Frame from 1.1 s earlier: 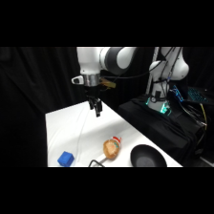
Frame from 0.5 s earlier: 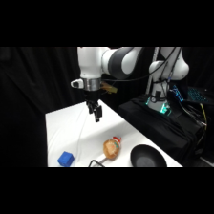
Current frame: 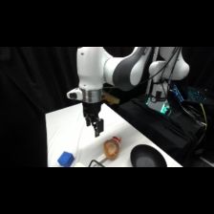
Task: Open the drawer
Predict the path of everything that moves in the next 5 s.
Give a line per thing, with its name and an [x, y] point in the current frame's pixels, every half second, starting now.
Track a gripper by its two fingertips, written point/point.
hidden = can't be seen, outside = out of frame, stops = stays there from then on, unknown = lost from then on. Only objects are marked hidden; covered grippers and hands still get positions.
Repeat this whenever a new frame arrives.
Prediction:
wooden drawer with red front and black handle: [91, 171] [91, 171] [91, 171] [91, 171] [91, 171] [91, 171] [92, 171] [95, 167] [98, 163] stops
black robot gripper: [88, 126]/[97, 136] [88, 135]/[97, 146] [87, 144]/[96, 156] [87, 152]/[96, 165] [87, 157]/[96, 170] [86, 158]/[96, 171] [88, 156]/[97, 169] [91, 151]/[99, 163] [94, 145]/[102, 156] [95, 137]/[103, 147] [95, 128]/[103, 137]

